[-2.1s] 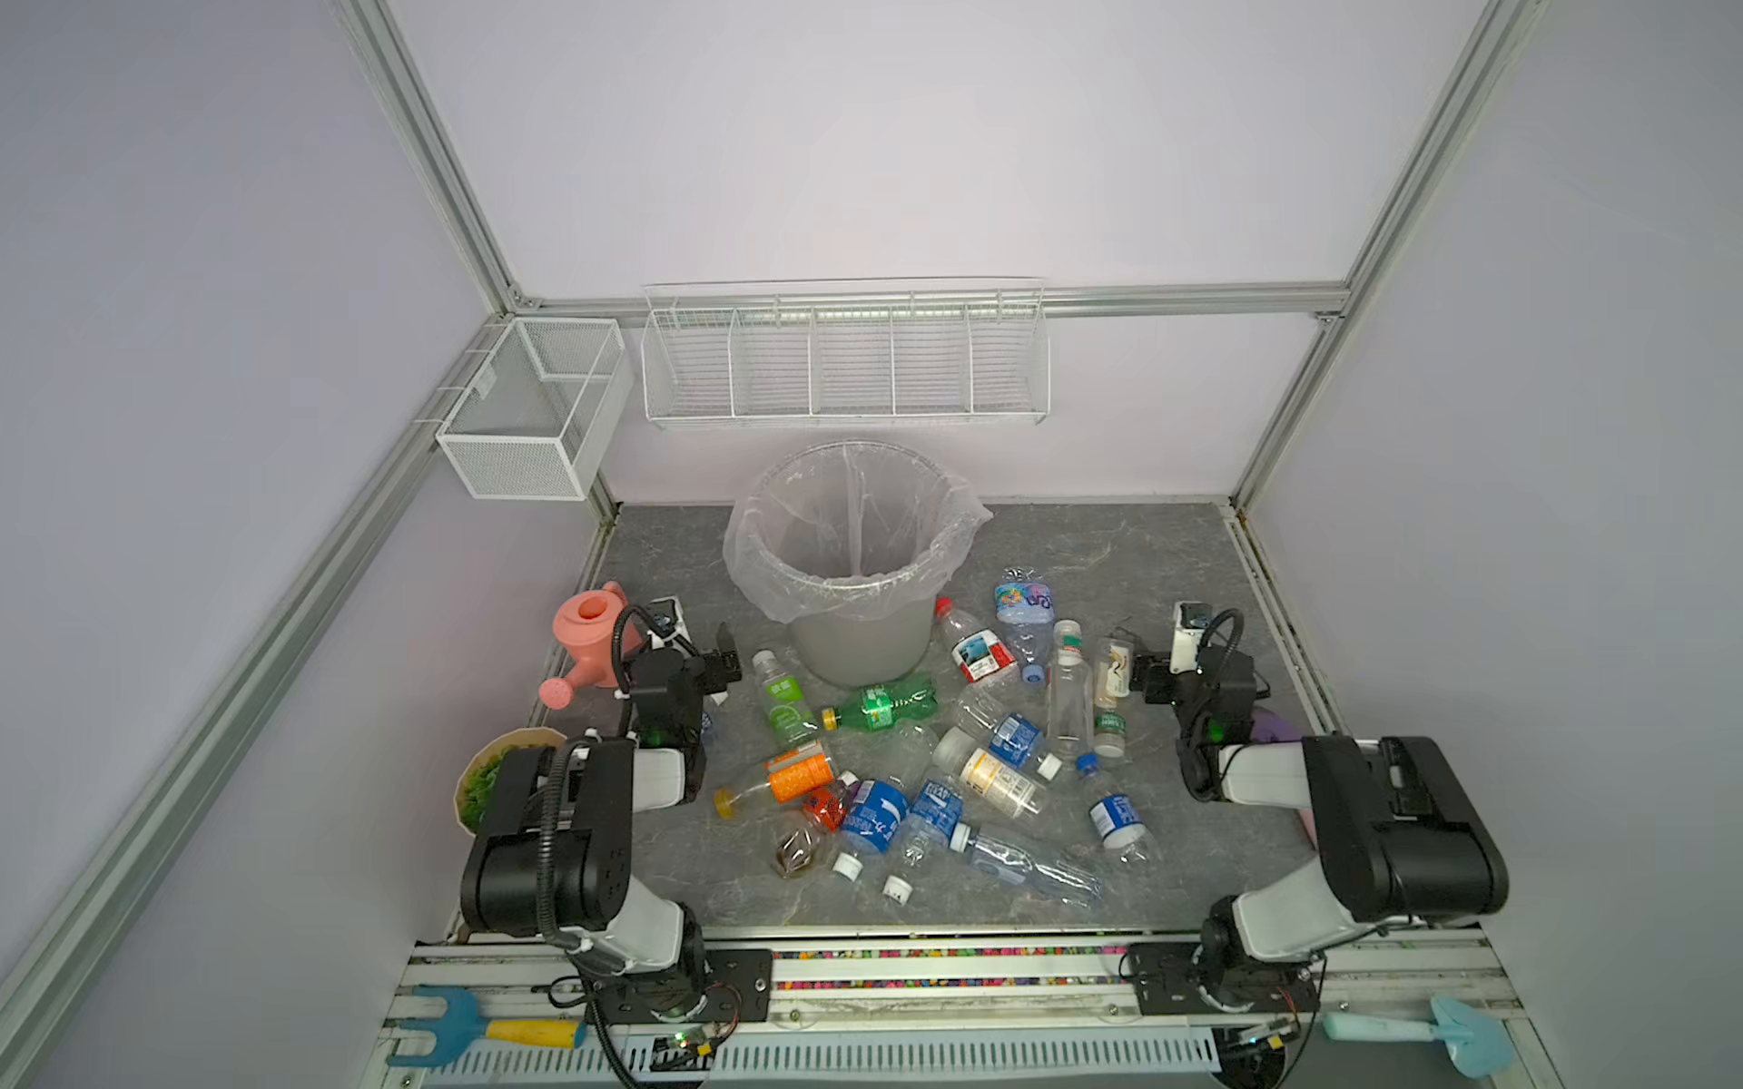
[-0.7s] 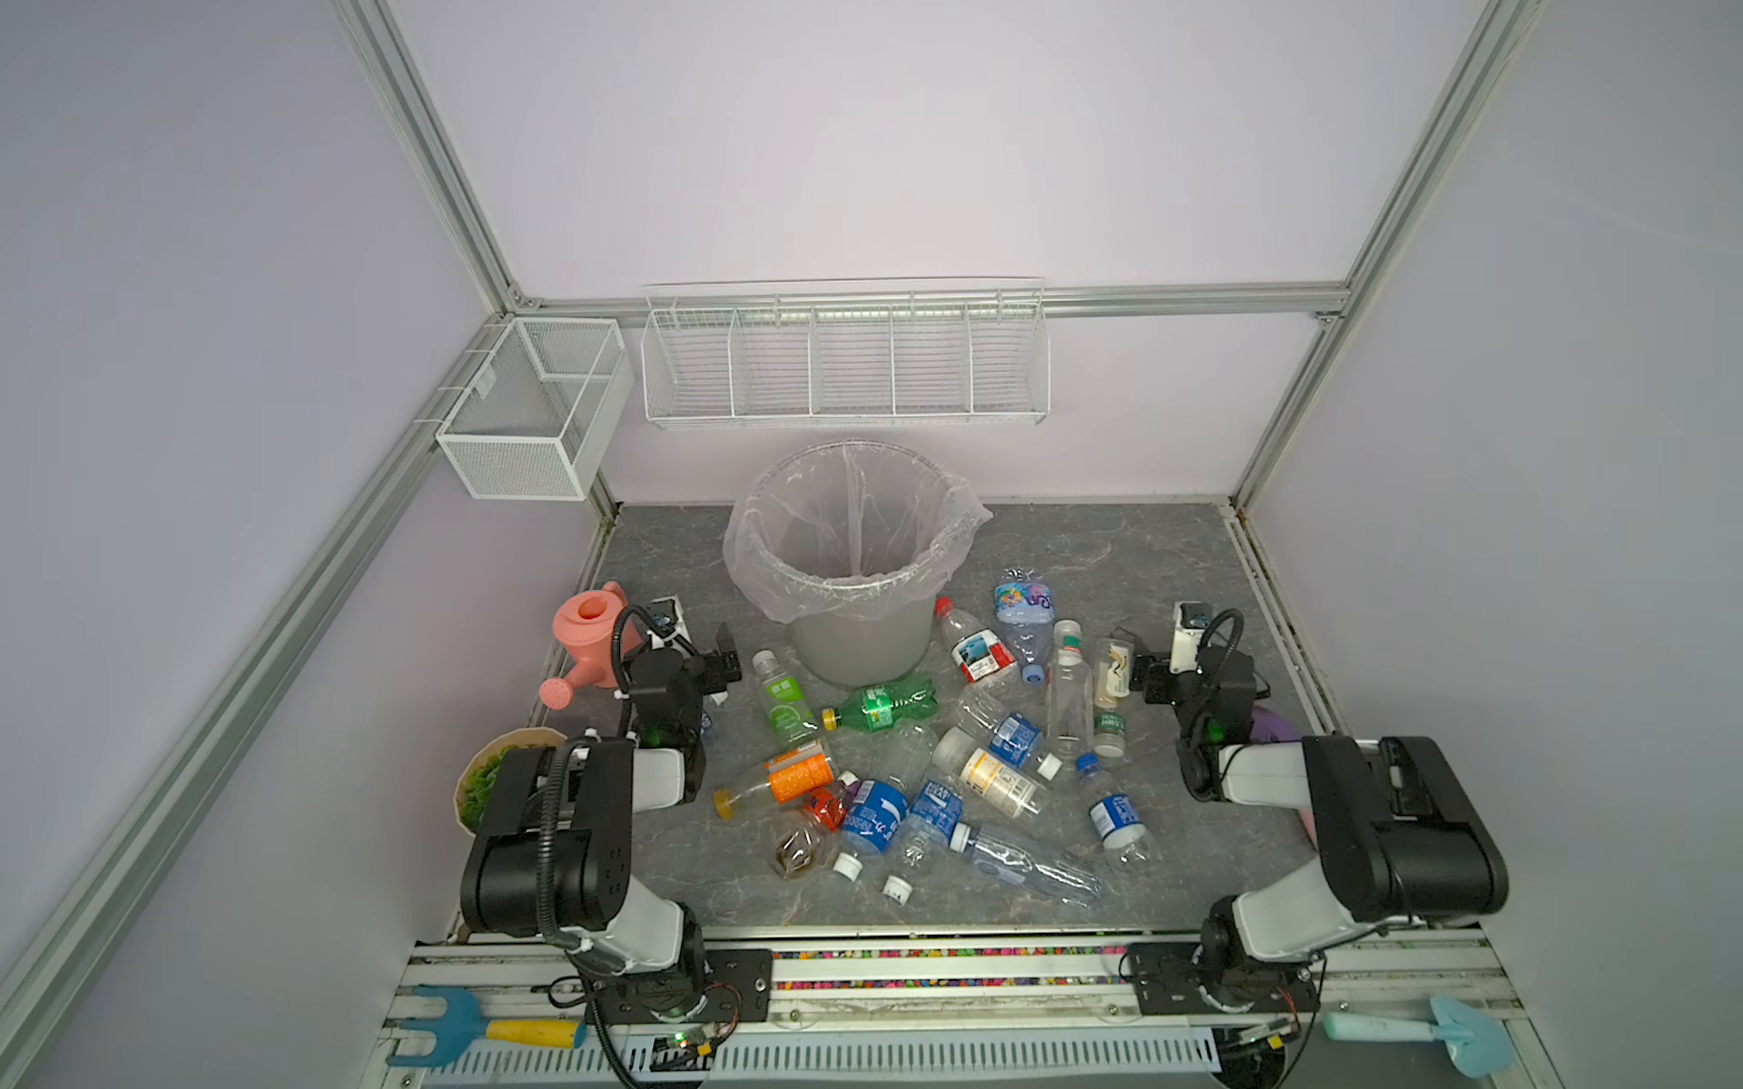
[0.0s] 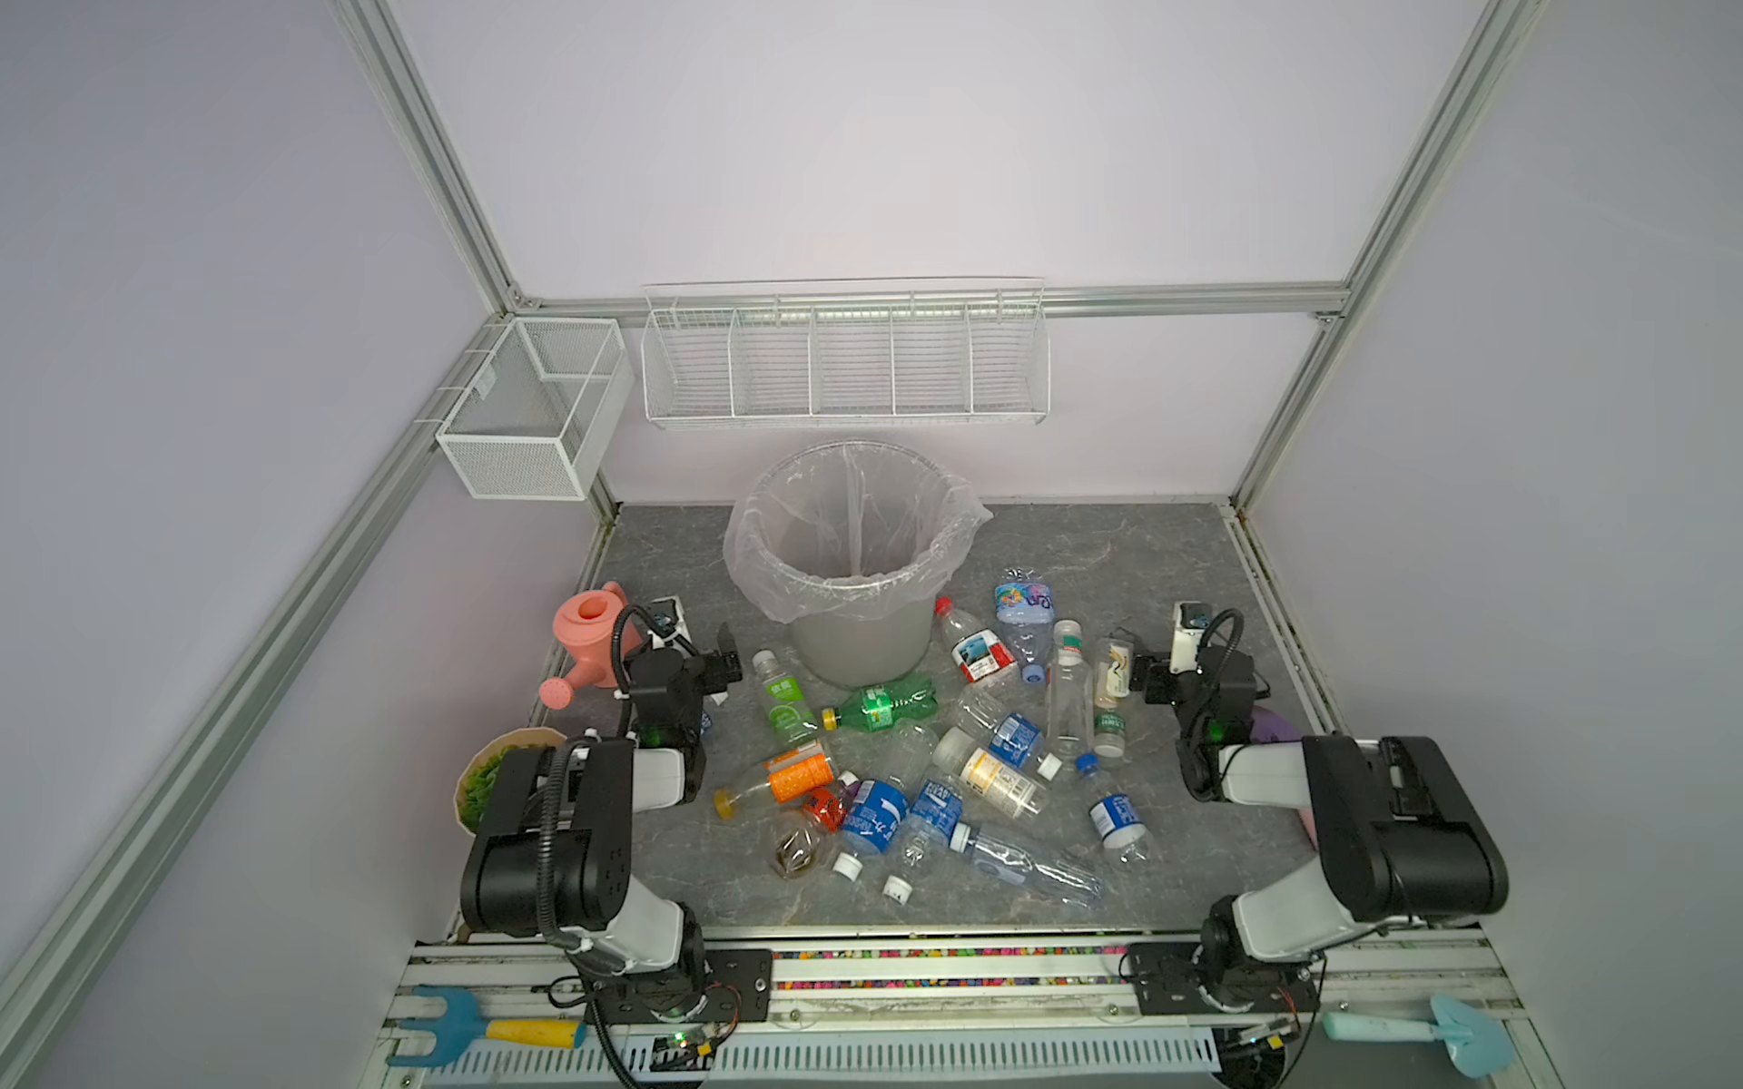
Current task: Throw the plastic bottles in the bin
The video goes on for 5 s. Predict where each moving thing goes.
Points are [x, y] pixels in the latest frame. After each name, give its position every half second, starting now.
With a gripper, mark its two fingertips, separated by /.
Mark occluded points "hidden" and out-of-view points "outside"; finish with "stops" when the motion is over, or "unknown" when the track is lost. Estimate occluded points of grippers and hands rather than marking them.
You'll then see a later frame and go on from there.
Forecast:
clear bottle with red and white label: [1070, 689] [1070, 689] [1070, 689] [1070, 689] [1070, 689] [1070, 689] [1070, 689] [1070, 689] [1072, 689] [1079, 666] [1107, 534]
robot's left gripper: [658, 638]/[725, 628] [631, 638]/[702, 613] [625, 613]/[696, 575] [645, 657]/[715, 620] [688, 729]/[744, 694] [701, 746]/[753, 711] [687, 712]/[743, 681] stops
robot's right gripper: [1140, 638]/[1199, 640] [1156, 605]/[1220, 606] [1172, 584]/[1234, 605] [1122, 643]/[1185, 648] [1061, 724]/[1127, 711] [1045, 711]/[1098, 709] [1055, 687]/[1109, 687] [1048, 691]/[1098, 692] [1043, 696]/[1091, 698] [1052, 691]/[1089, 691] [1100, 541]/[1141, 544]

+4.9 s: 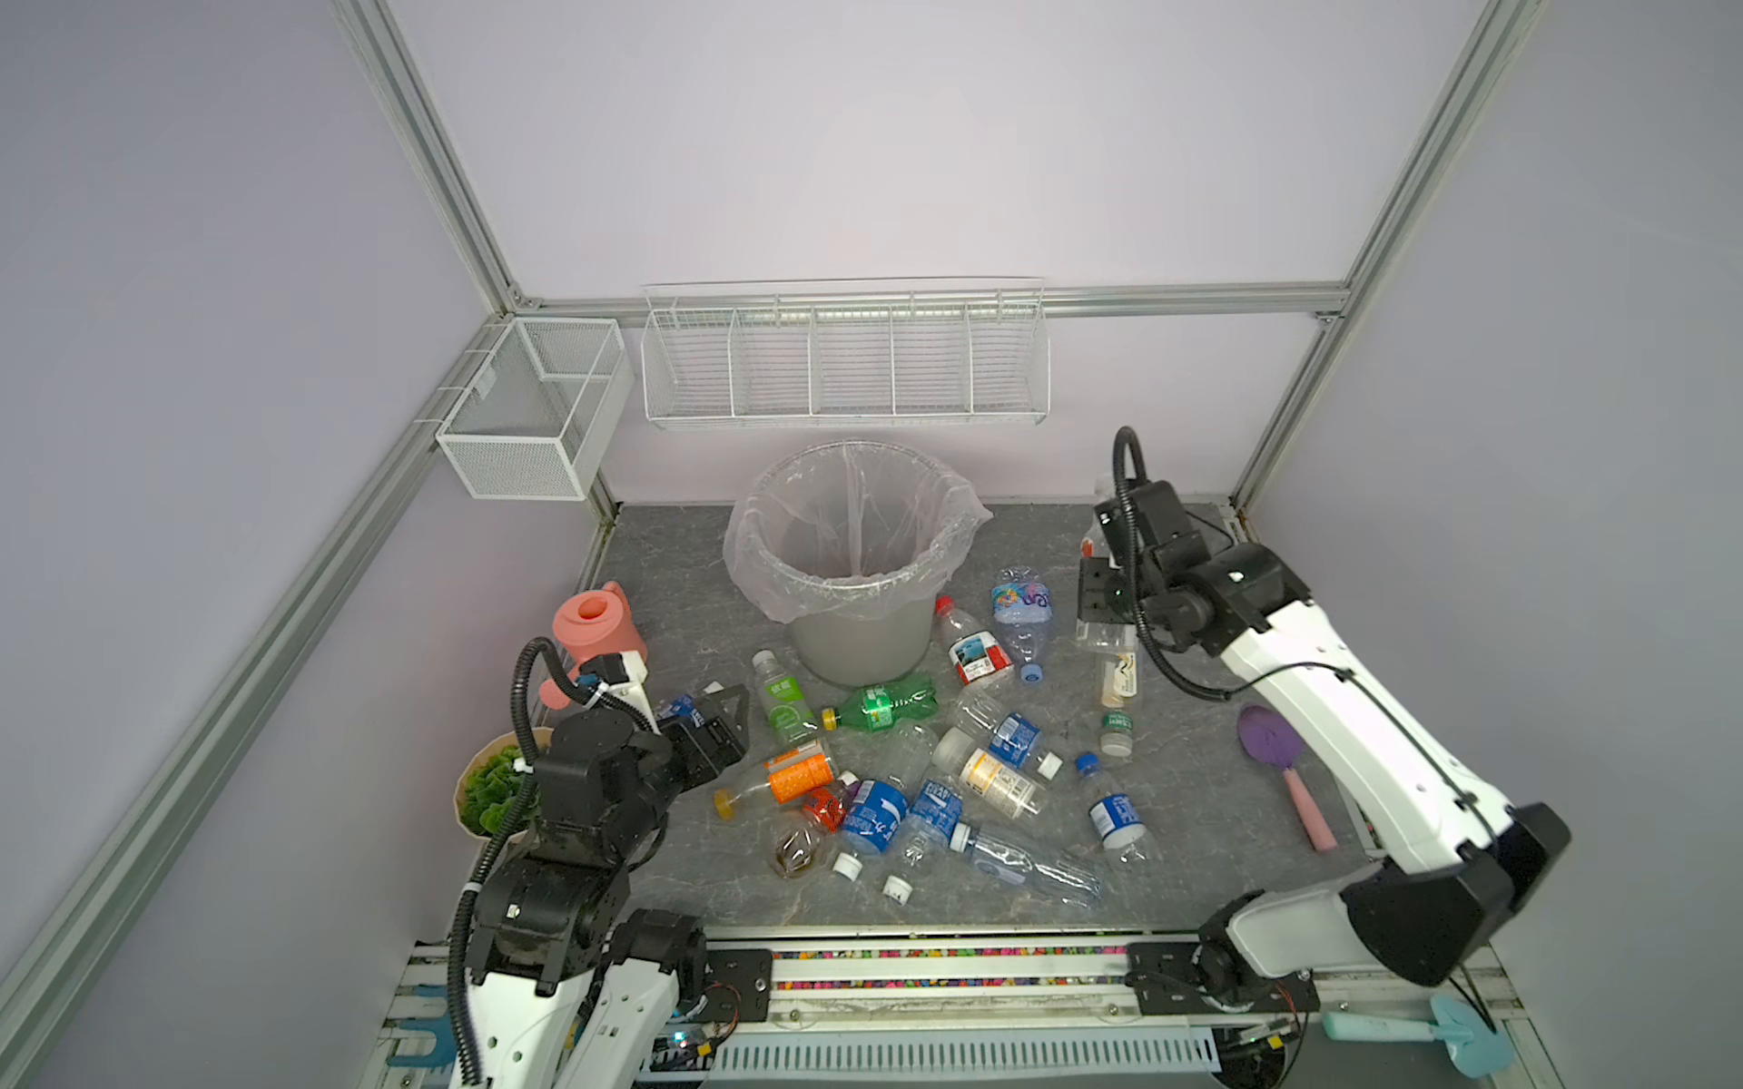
clear bottle with red and white label: [1103, 577] [1125, 362] [954, 410] [891, 503] [842, 577] hidden hidden hidden hidden hidden hidden
large blue-label bottle with white cap: [880, 803] [880, 803] [880, 803] [880, 803] [880, 803] [880, 803] [882, 802] [885, 801] [888, 800] [880, 792] [871, 741]
robot's left gripper: [683, 720]/[743, 691] [686, 717]/[743, 689] [683, 722]/[740, 694] [682, 720]/[741, 693] [731, 714]/[787, 697] [844, 736]/[908, 740] [864, 759]/[919, 766] [868, 781]/[916, 788] [875, 773]/[922, 781] [872, 762]/[908, 770] [861, 712]/[896, 721]
robot's right gripper: [1088, 582]/[1128, 584] [1093, 392]/[1130, 397] [874, 432]/[929, 426] [918, 405]/[990, 393] [1052, 490]/[1127, 471] [1064, 582]/[1137, 568] [1089, 636]/[1159, 633] [1083, 645]/[1152, 643] [1090, 647]/[1158, 647] stops

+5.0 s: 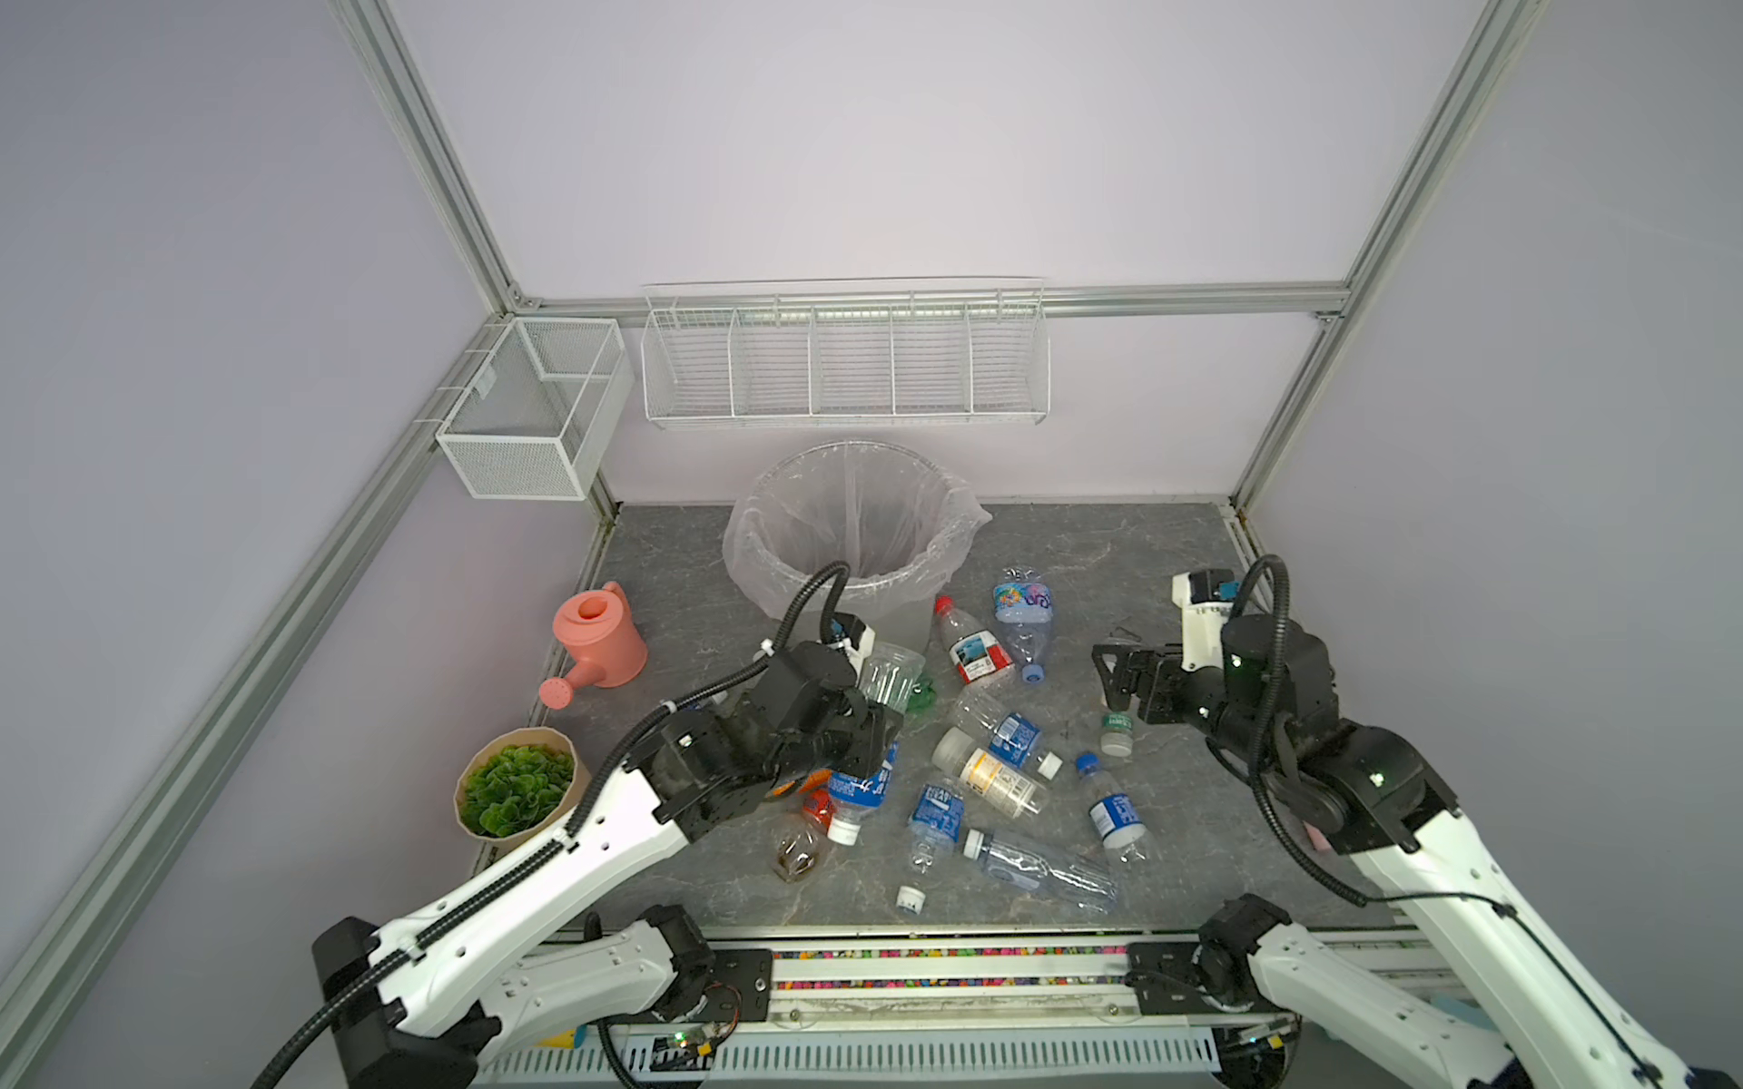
large blue-label bottle with white cap: [871, 741] [855, 648] [784, 482] [793, 477] [841, 557] [828, 563] [814, 568] stops
robot's left gripper: [861, 712]/[896, 721] [839, 620]/[876, 631] [761, 464]/[807, 466] [762, 414]/[817, 414] [715, 387]/[815, 385] [651, 481]/[735, 477] [712, 599]/[777, 595] [739, 680]/[795, 675] [742, 728]/[795, 721] [749, 744]/[800, 737] [749, 745]/[798, 737]
robot's right gripper: [1101, 648]/[1168, 649] [1101, 643]/[1168, 644] [1100, 643]/[1168, 644] [1105, 645]/[1173, 646] [1111, 651]/[1180, 651] [1108, 653]/[1180, 653] [1080, 668]/[1146, 660] [1035, 681]/[1096, 664] [1004, 696]/[1061, 673] [983, 710]/[1029, 688] [978, 719]/[1017, 698]

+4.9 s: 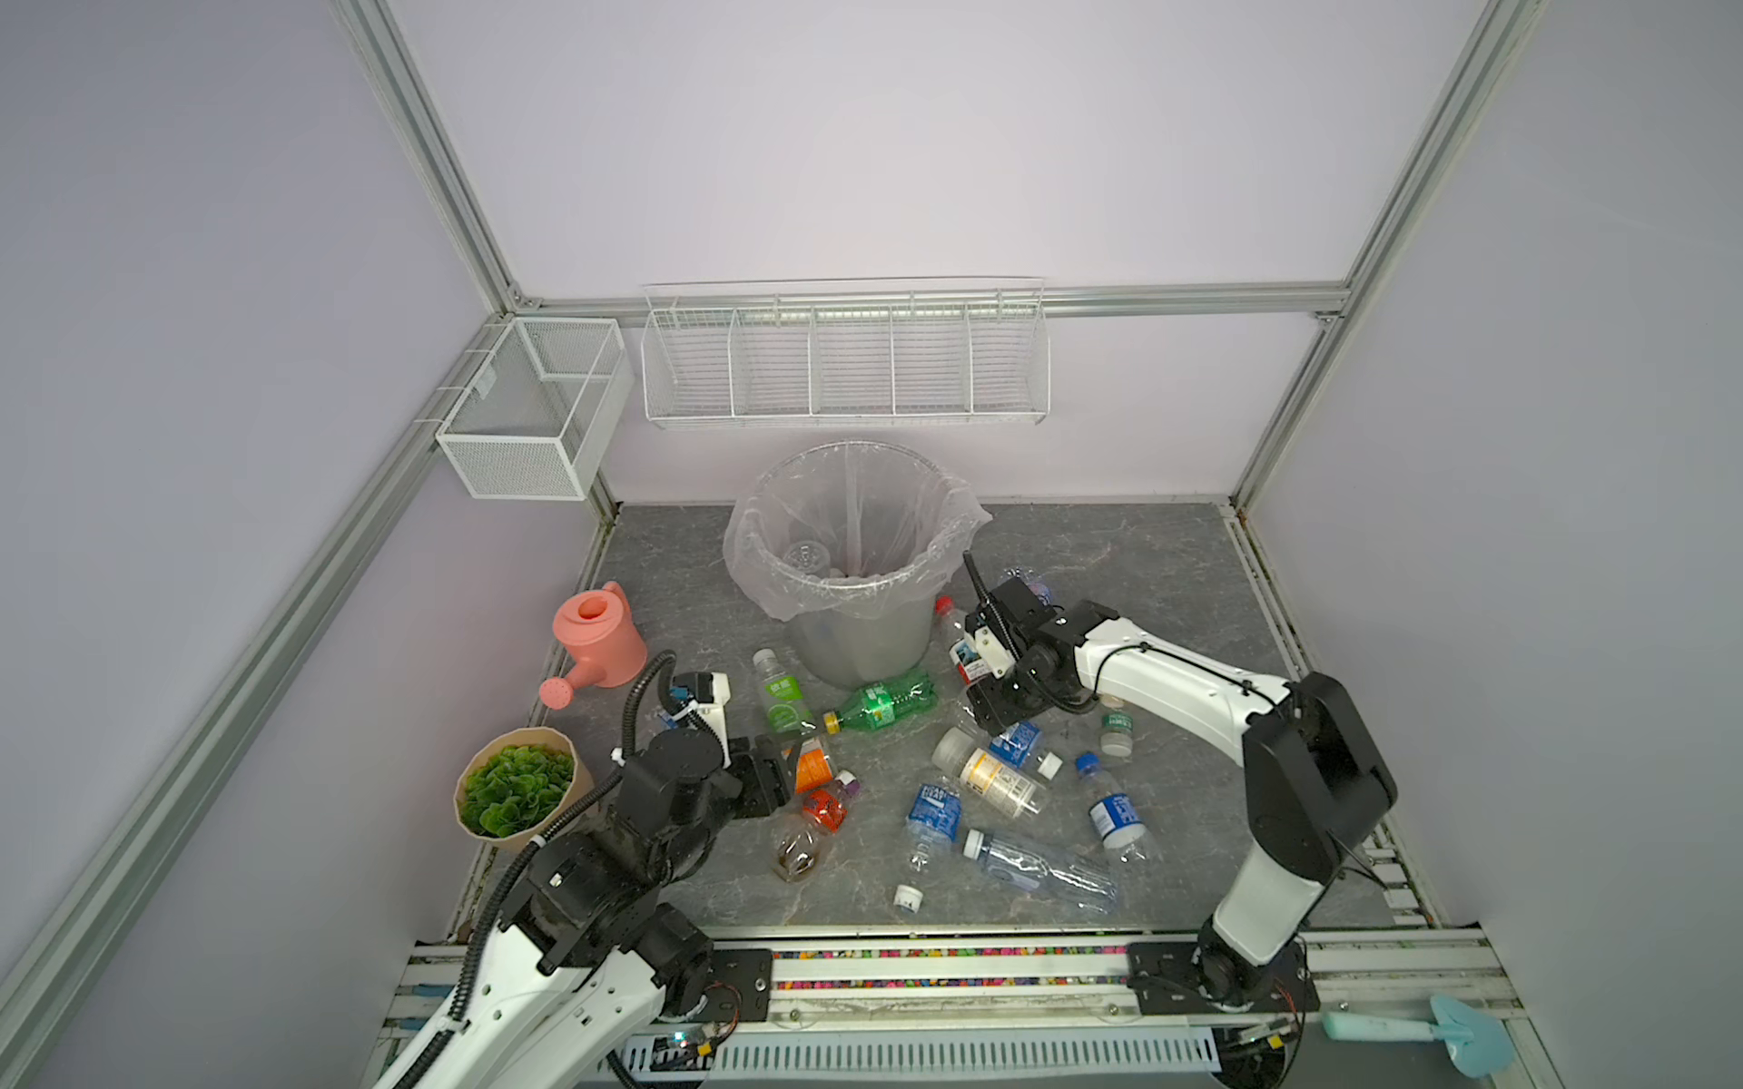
blue-label bottle with white cap: [1005, 732] [1006, 734] [1008, 735] [1013, 738] [1032, 681] [1083, 583] [1068, 458] [958, 416] [899, 509] [859, 553] [850, 553]
robot's left gripper: [749, 744]/[798, 737] [749, 748]/[798, 741] [749, 748]/[797, 741] [749, 748]/[797, 741] [751, 748]/[798, 741] [754, 746]/[801, 740] [759, 749]/[804, 742] [756, 749]/[801, 742] [752, 750]/[797, 744] [782, 747]/[827, 745] [876, 777]/[935, 794]
robot's right gripper: [978, 717]/[1018, 696] [975, 722]/[1011, 702] [972, 728]/[1011, 706] [982, 728]/[1010, 712] [987, 663]/[1015, 650] [1059, 569]/[1093, 554] [1038, 426]/[1071, 413] [914, 371]/[946, 362] [846, 414]/[909, 397] [948, 424]/[1015, 391] [1030, 540]/[1099, 507]

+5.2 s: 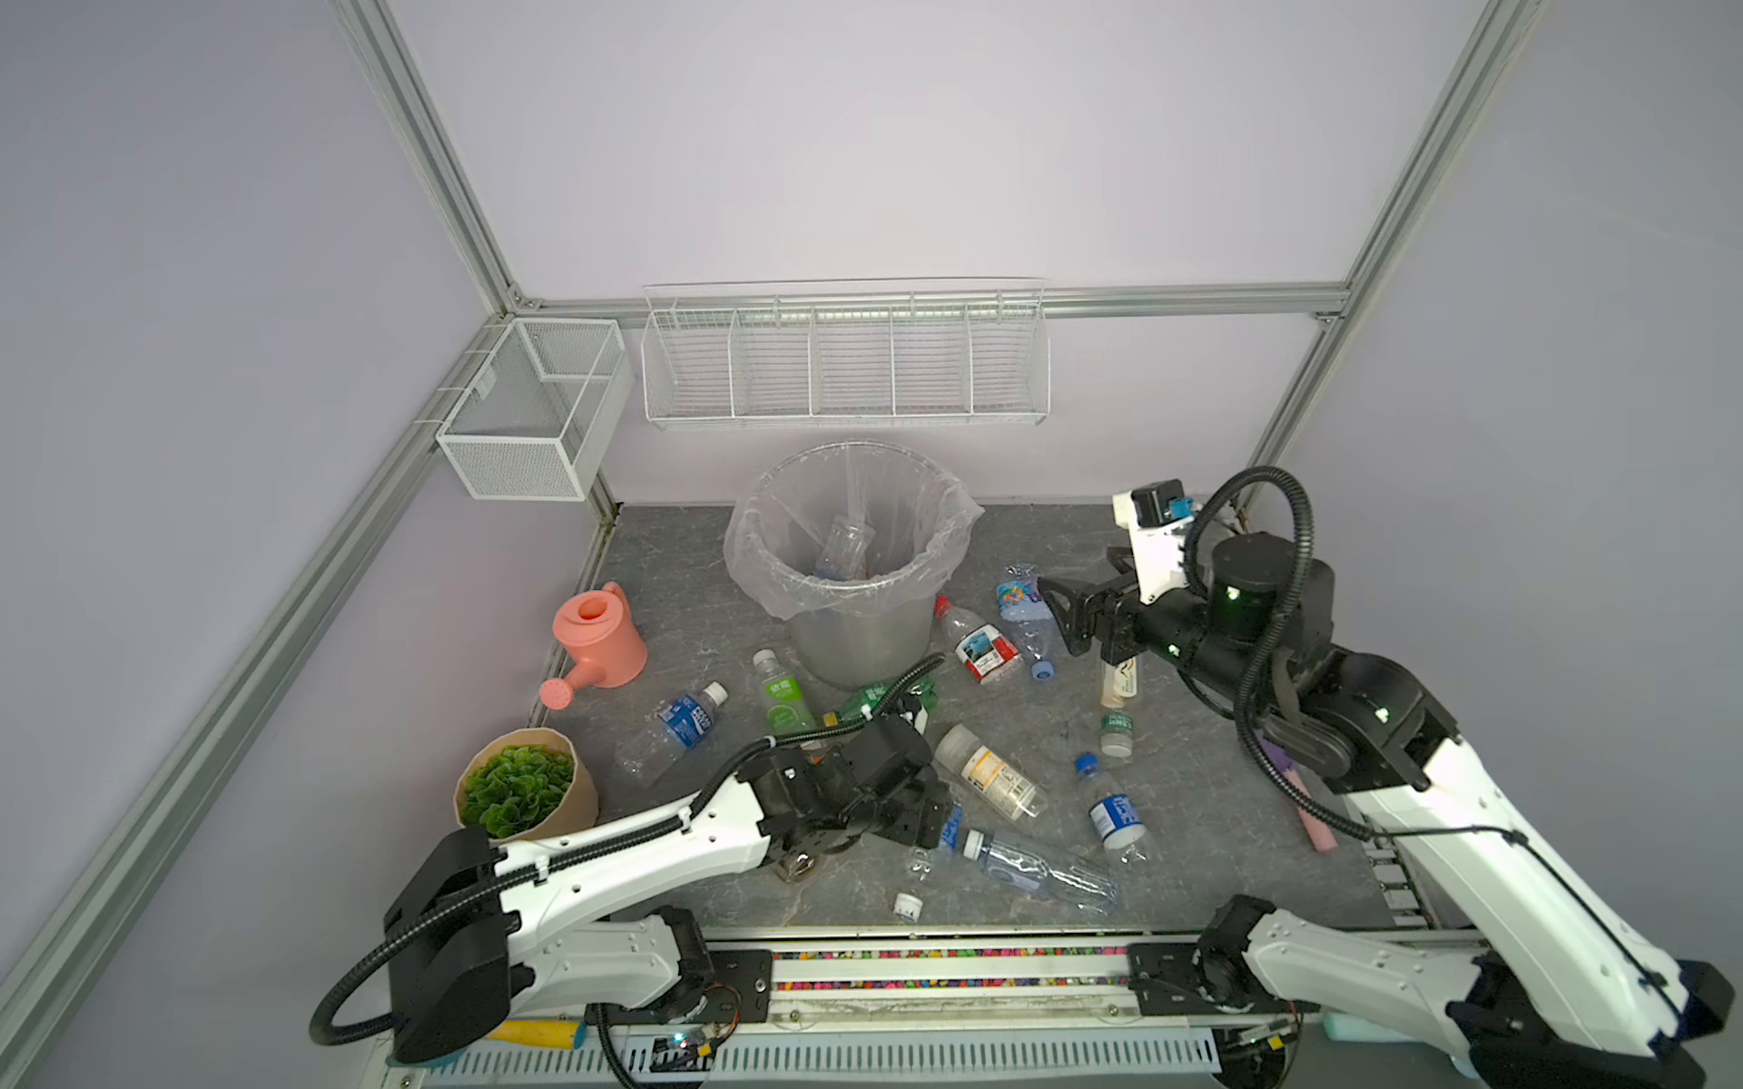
light-blue-label bottle with white cap: [929, 839] [929, 839] [929, 839] [930, 829] [928, 770] [863, 641] [797, 502] [821, 424] [828, 565] stops
robot's left gripper: [888, 789]/[948, 808] [906, 814]/[967, 836] [911, 824]/[967, 847] [914, 827]/[951, 843] [923, 765]/[961, 780] [837, 618]/[879, 633] [764, 454]/[818, 460] [791, 407]/[841, 409] [758, 402]/[852, 407] [686, 454]/[779, 464] [709, 575]/[781, 585]
robot's right gripper: [1047, 583]/[1115, 556] [1078, 652]/[1144, 639] [1098, 672]/[1164, 663] [1108, 681]/[1175, 674] [1114, 684]/[1181, 678] [1118, 685]/[1185, 680] [1114, 689]/[1180, 684] [1119, 690]/[1185, 685] [1119, 690]/[1185, 686] [1110, 692]/[1175, 686] [1066, 702]/[1127, 685]

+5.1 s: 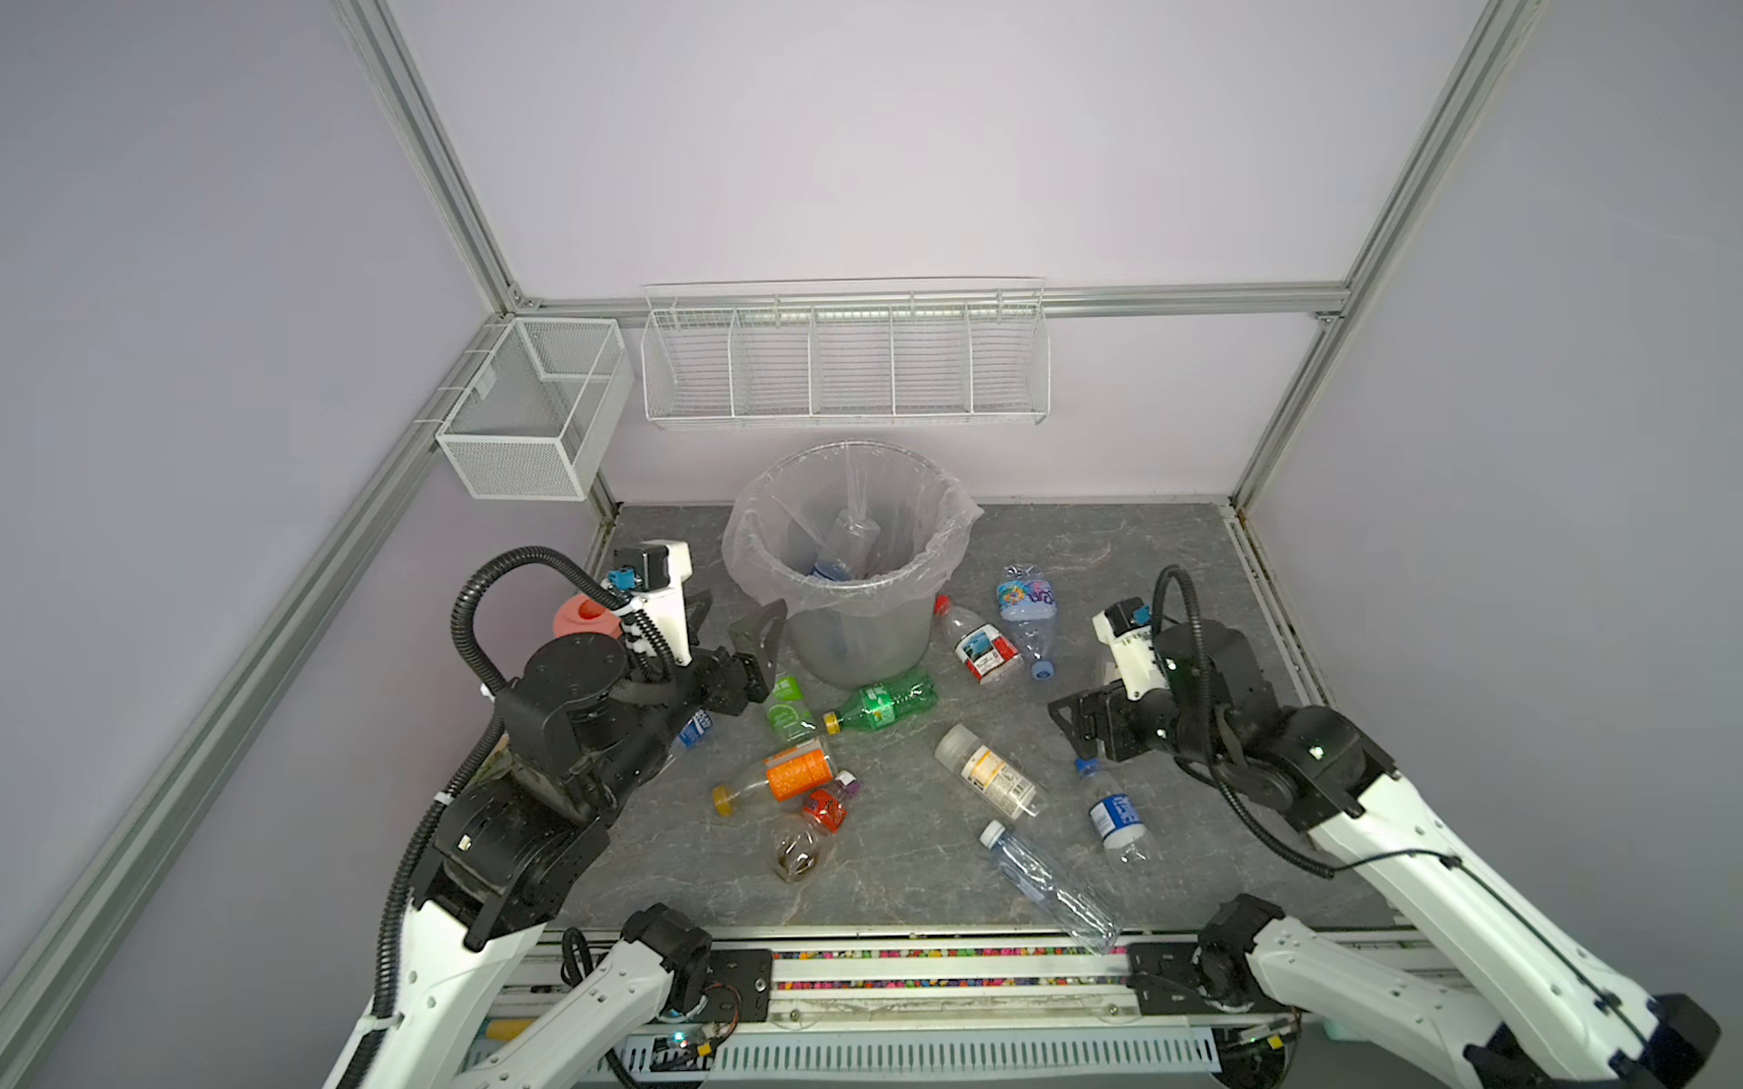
bottle with cream and yellow label: [991, 773] [991, 773] [991, 773] [990, 777] [1013, 723] [1059, 622] [1046, 490] [969, 490] [890, 566] [870, 571] [866, 572]
clear unlabelled bottle with white cap: [1049, 888] [1049, 888] [1049, 888] [1045, 892] [1043, 909] [1050, 932] [1059, 946] stops
robot's left gripper: [711, 597]/[781, 606] [726, 674]/[783, 677] [736, 712]/[787, 712] [735, 720]/[784, 719] [732, 726]/[781, 726] [749, 730]/[796, 729] [777, 736]/[822, 737] [773, 735]/[818, 735] [767, 736]/[813, 736] [827, 737]/[881, 754] [976, 797]/[1034, 851]
robot's right gripper: [1053, 705]/[1112, 686] [984, 717]/[1040, 684] [953, 757]/[999, 725] [950, 782]/[988, 752] [967, 748]/[998, 725] [1026, 609]/[1071, 588] [1040, 465]/[1091, 445] [899, 363]/[949, 347] [890, 439]/[952, 420] [1013, 451]/[1083, 427] [1135, 514]/[1215, 504]

